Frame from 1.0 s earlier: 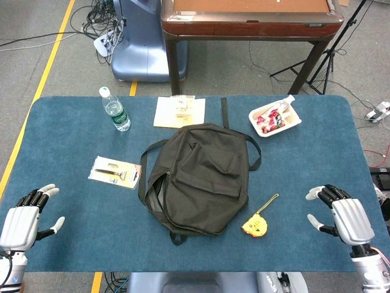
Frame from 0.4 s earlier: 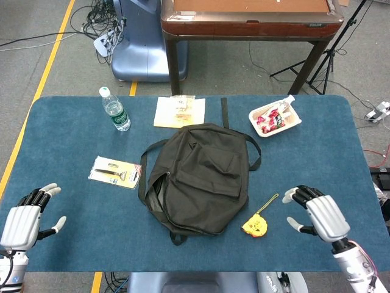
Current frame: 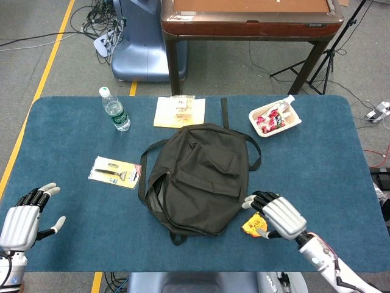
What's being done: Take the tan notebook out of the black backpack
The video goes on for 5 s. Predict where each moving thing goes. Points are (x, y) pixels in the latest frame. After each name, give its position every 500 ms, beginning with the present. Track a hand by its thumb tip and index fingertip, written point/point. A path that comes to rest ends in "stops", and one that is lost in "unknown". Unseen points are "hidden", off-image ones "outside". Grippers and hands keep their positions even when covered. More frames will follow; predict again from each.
left robot hand: (65, 217)/(60, 189) (63, 218)/(58, 190) (62, 219)/(57, 190) (67, 216)/(63, 188) (95, 210)/(97, 187) (145, 222)/(153, 205) (167, 220)/(176, 203) (170, 211)/(185, 195) (173, 209)/(194, 194) (177, 208)/(198, 192) (182, 204)/(198, 189)
right robot hand: (257, 230)/(243, 206) (227, 231)/(207, 210) (216, 222)/(200, 208) (215, 207)/(206, 198) (219, 185)/(213, 174) (218, 174)/(215, 162) (218, 170)/(215, 157) (217, 169)/(215, 156) (218, 169)/(216, 156) (220, 169)/(218, 156) (222, 168)/(220, 155)

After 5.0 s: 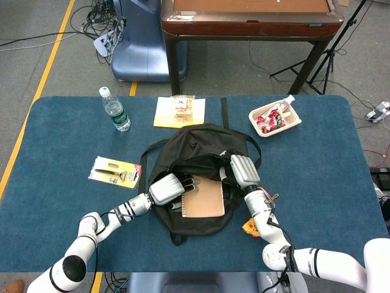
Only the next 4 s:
tan spiral notebook: (202, 194) (204, 194) (196, 203) (171, 206) (151, 190) (152, 172) (173, 165) (177, 155) (174, 148)
left robot hand: (182, 204)/(198, 189) (185, 197)/(195, 190) (179, 197)/(185, 191) (160, 192)/(168, 189) (135, 177)/(144, 173) (139, 160)/(147, 156) (163, 157)/(170, 146) (166, 162)/(174, 132) (137, 161)/(140, 126)
right robot hand: (222, 168)/(220, 155) (224, 167)/(224, 153) (226, 168)/(226, 154) (223, 179)/(219, 162) (220, 206)/(205, 177) (241, 201)/(231, 161) (253, 200)/(245, 158) (257, 198)/(251, 155) (261, 195)/(256, 153)

